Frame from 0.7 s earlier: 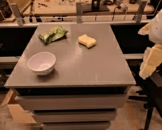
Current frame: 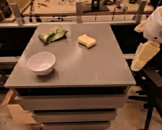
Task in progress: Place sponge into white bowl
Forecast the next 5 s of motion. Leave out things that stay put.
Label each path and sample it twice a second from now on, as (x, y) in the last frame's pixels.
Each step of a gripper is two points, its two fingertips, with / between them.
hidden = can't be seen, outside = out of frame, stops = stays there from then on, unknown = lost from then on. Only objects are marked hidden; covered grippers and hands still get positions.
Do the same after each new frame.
yellow sponge: (87, 41) (87, 41) (87, 41) (87, 41) (87, 41) (87, 41) (87, 41) (87, 41) (86, 40) (88, 38) (90, 36)
robot gripper: (133, 69)/(135, 29) (113, 55)/(122, 25) (106, 50)/(117, 25) (102, 50)/(114, 27) (95, 50)/(107, 30) (88, 50)/(101, 32) (83, 50)/(95, 34) (82, 49)/(92, 37) (84, 46)/(90, 37) (86, 44)/(91, 35) (88, 43)/(94, 33)

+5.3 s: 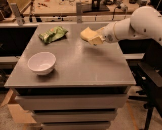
yellow sponge: (91, 36) (83, 38) (72, 42) (58, 45) (49, 48) (43, 49) (36, 51) (36, 52) (35, 53) (36, 55) (39, 60)
robot gripper: (89, 42)/(95, 32) (82, 45)/(87, 32) (73, 50)/(75, 35) (59, 53)/(60, 37) (51, 54)/(51, 39) (44, 56)/(45, 40) (38, 57)/(38, 42) (38, 58)/(38, 43) (37, 59)/(37, 44) (37, 64)/(37, 41) (39, 69)/(38, 35)

